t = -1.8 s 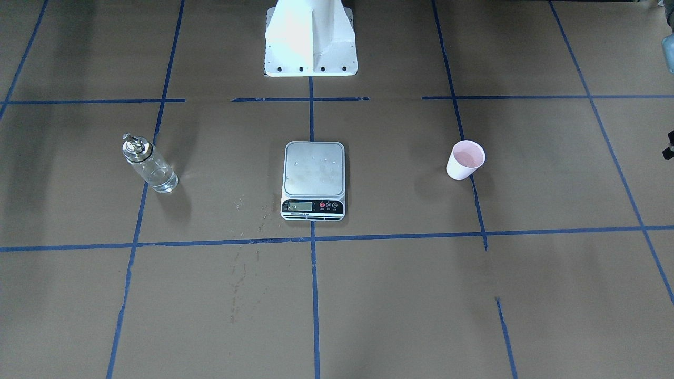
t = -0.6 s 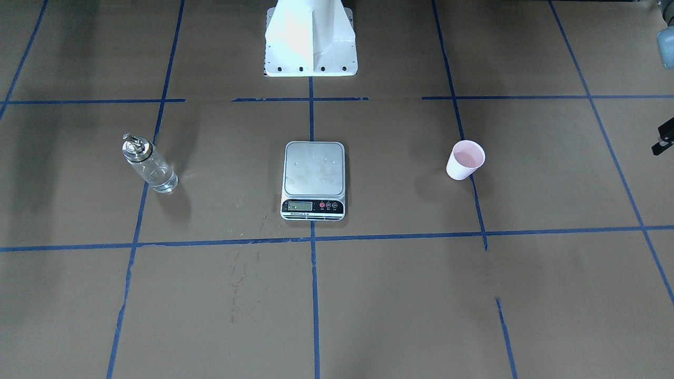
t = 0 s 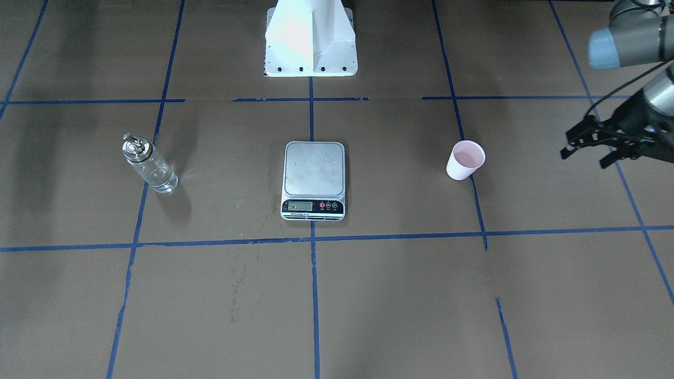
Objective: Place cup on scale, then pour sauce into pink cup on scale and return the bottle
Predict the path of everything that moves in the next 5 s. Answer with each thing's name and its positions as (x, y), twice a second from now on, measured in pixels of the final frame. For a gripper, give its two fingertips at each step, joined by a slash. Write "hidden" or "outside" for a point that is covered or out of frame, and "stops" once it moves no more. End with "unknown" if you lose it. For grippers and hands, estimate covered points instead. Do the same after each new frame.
pink cup: (465, 160) (465, 160) (465, 160) (465, 160) (457, 160) (398, 156) (347, 154) (327, 153) (315, 159) stops
robot's left gripper: (573, 163)/(537, 154) (510, 152)/(477, 146) (500, 153)/(468, 148) (493, 161)/(466, 157) (477, 162)/(471, 161) (428, 161)/(426, 161) (357, 150)/(356, 150) (339, 148)/(338, 148) (330, 156)/(329, 156) (333, 154)/(320, 154) (345, 135)/(327, 133)
robot's right gripper: outside outside outside outside outside outside outside outside outside (1, 212)/outside (58, 173)/(20, 186)

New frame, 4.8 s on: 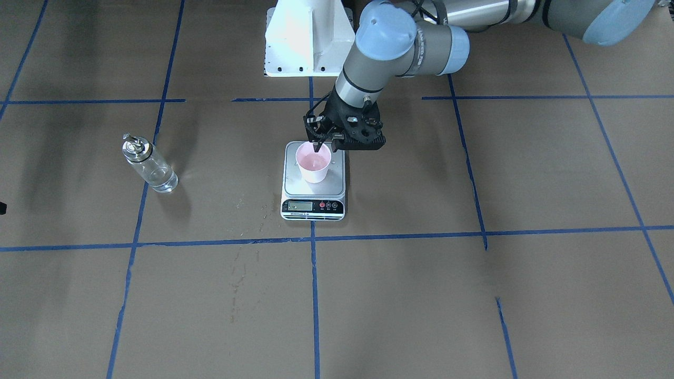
robot's left gripper: (336, 139)/(319, 138) (353, 136)/(335, 133) (355, 138)/(337, 135) (364, 142)/(346, 141) (386, 153)/(368, 152) stops
robot's right gripper: (28, 198)/outside (105, 122)/(69, 136) (160, 96)/(122, 107) (194, 104)/(157, 108) (187, 123)/(149, 123) (181, 143)/(145, 142) (180, 150)/(144, 150) (176, 154)/(139, 153) (172, 160)/(133, 159) (170, 169)/(131, 167) (171, 172)/(132, 170)

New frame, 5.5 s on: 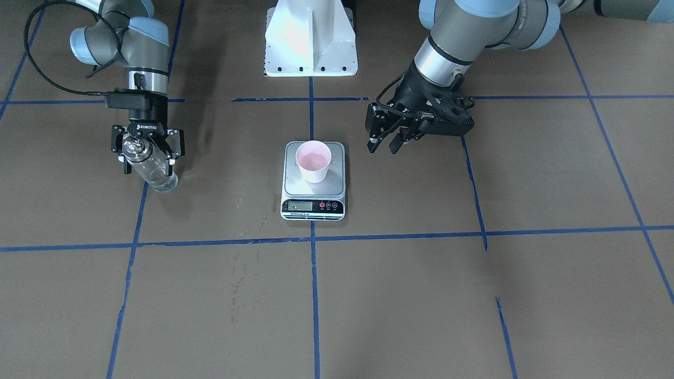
clear glass bottle with metal spout: (151, 164) (161, 164) (175, 163) (193, 162) (211, 161) (224, 157) (234, 154) (236, 153) (236, 152) (236, 152) (241, 149)
robot's left gripper: (391, 150)/(370, 149) (389, 145)/(369, 143) (390, 140)/(369, 137) (407, 131)/(387, 127) (425, 131)/(406, 129) (457, 133)/(438, 130) (464, 135)/(445, 131) stops
robot's right gripper: (169, 176)/(130, 173) (175, 179)/(147, 179) (197, 181)/(165, 180) (215, 182)/(185, 177) (222, 176)/(197, 170) (235, 172)/(217, 165) (230, 169)/(223, 162) (228, 168)/(230, 161) (225, 167)/(234, 160) (226, 168)/(232, 160) (237, 168)/(227, 158)

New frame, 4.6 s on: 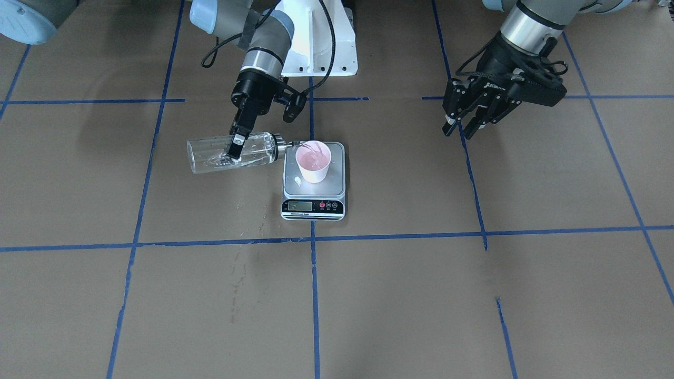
clear glass bottle with metal spout: (236, 152) (241, 149) (247, 145) (243, 144) (211, 149) (179, 154) (159, 159) (152, 164) (149, 167) stops
robot's left gripper: (465, 136)/(445, 133) (465, 136)/(445, 133) (464, 136)/(445, 132) (465, 136)/(445, 133) (470, 135)/(451, 132) (548, 128)/(526, 122) (605, 121)/(582, 115) (610, 122)/(588, 116) stops
robot's right gripper: (226, 168)/(231, 160) (239, 167)/(227, 158) (271, 161)/(242, 157) (258, 160)/(229, 158) (207, 164)/(179, 161) (186, 171)/(158, 167) (167, 180)/(140, 173) (163, 185)/(138, 179) (162, 187)/(137, 181) (169, 184)/(133, 176) (172, 177)/(135, 170)

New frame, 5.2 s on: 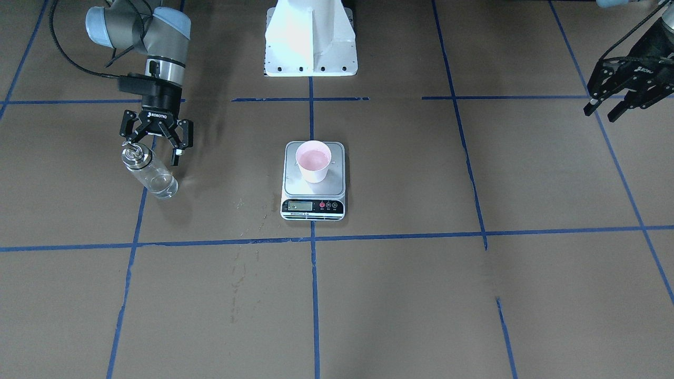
robot's left gripper: (610, 119)/(587, 114) (610, 119)/(587, 113) (610, 122)/(587, 115) (619, 131)/(596, 124) (625, 138)/(602, 131) (660, 155)/(636, 149) outside/(671, 160) outside outside outside outside
robot's right gripper: (173, 166)/(136, 160) (169, 145)/(132, 140) (141, 132)/(103, 126) (113, 139)/(71, 132) (65, 165)/(19, 161) outside outside outside outside stops

